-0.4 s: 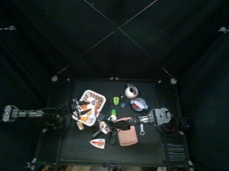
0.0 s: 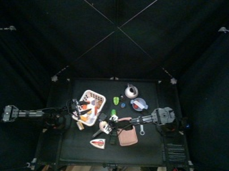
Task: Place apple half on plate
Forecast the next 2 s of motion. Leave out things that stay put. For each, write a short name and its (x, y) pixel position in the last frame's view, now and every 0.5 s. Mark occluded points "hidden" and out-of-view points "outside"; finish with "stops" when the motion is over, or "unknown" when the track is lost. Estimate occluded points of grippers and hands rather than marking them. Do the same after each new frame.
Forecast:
apple half: (104, 124) (115, 132) (121, 131) stops
robot's right gripper: (106, 126) (116, 133) (123, 133) stops

